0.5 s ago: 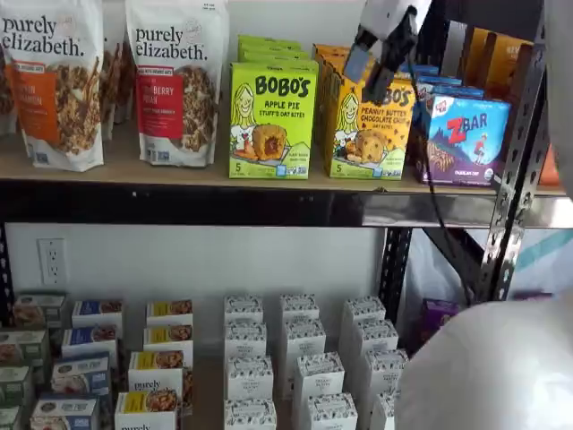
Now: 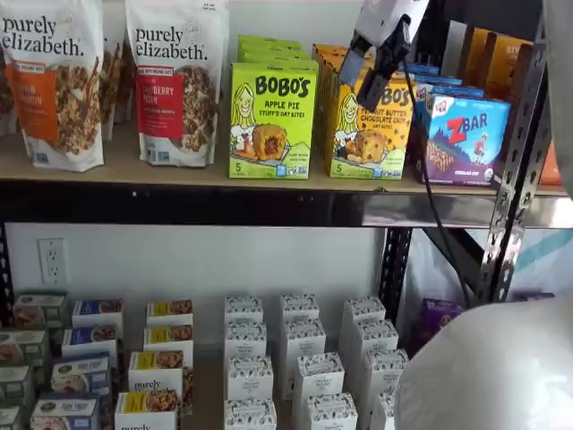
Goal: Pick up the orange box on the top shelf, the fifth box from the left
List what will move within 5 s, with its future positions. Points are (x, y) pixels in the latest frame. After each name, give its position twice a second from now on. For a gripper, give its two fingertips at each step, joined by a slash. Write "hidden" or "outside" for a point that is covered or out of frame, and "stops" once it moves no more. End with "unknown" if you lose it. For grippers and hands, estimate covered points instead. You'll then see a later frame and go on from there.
robot gripper: (346, 83)/(366, 107) (357, 70)/(373, 97) (367, 56)/(380, 87) (370, 56)/(382, 88) (373, 61)/(386, 95) (376, 66)/(390, 100) (379, 70)/(394, 103) (381, 72)/(398, 106) (382, 76)/(400, 109) (383, 80)/(401, 113) (383, 84)/(401, 117)

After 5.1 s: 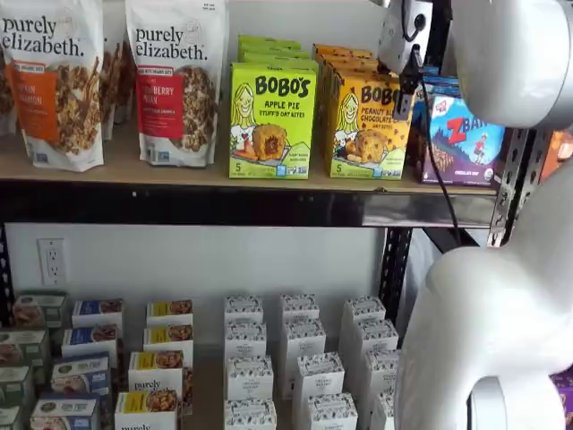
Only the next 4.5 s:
robot gripper: (383, 85)/(401, 117) (384, 93)/(399, 119) (385, 101)/(397, 120) (386, 105)/(396, 121) (387, 108)/(396, 122) (387, 110)/(394, 122) (387, 110)/(394, 122) (387, 110)/(394, 122) (390, 109)/(396, 121) (394, 107)/(400, 119)

